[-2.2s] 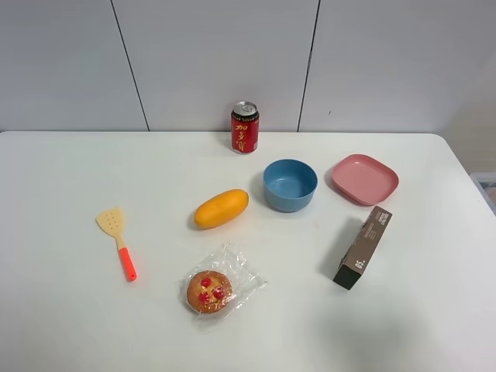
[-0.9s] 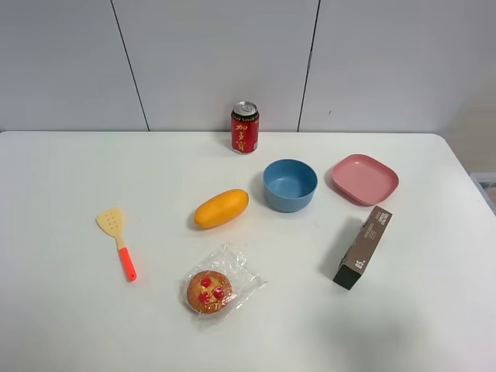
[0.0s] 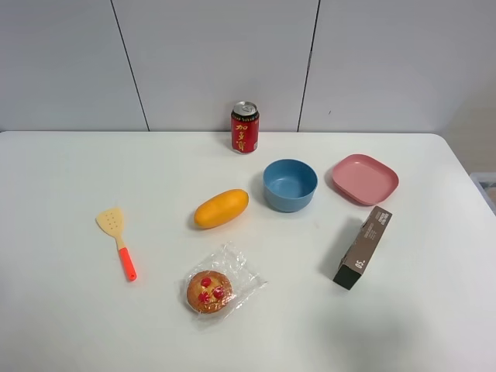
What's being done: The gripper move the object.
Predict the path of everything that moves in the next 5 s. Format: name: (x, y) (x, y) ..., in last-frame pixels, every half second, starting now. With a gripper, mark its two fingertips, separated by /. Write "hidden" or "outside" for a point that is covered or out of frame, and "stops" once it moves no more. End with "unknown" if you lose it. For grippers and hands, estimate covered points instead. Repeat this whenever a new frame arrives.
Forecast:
orange mango: (222, 208) (222, 208) (222, 208) (222, 208) (222, 208) (222, 208) (222, 208) (222, 207) (251, 162) (285, 116) (301, 119)
black robot gripper: outside outside (195, 191)/(184, 166) (213, 204)/(203, 179) (224, 216)/(215, 193) (230, 221)/(218, 198) (235, 225)/(221, 202) (235, 226)/(222, 202) (267, 180)/(253, 158) (303, 133)/(285, 114) (321, 138)/(291, 125)

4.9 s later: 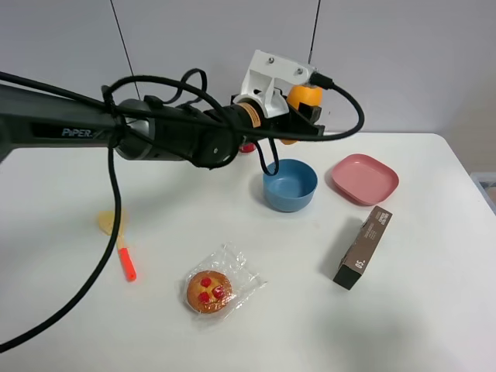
orange mango: (299, 113) (309, 148) (300, 163) (294, 175) stops
black robot gripper: (321, 130)/(290, 119) (324, 176)/(298, 156) (315, 186)/(290, 168) (321, 170)/(285, 161) (321, 128)/(285, 116) (191, 86)/(166, 67) (62, 43)/(47, 17) outside outside outside outside

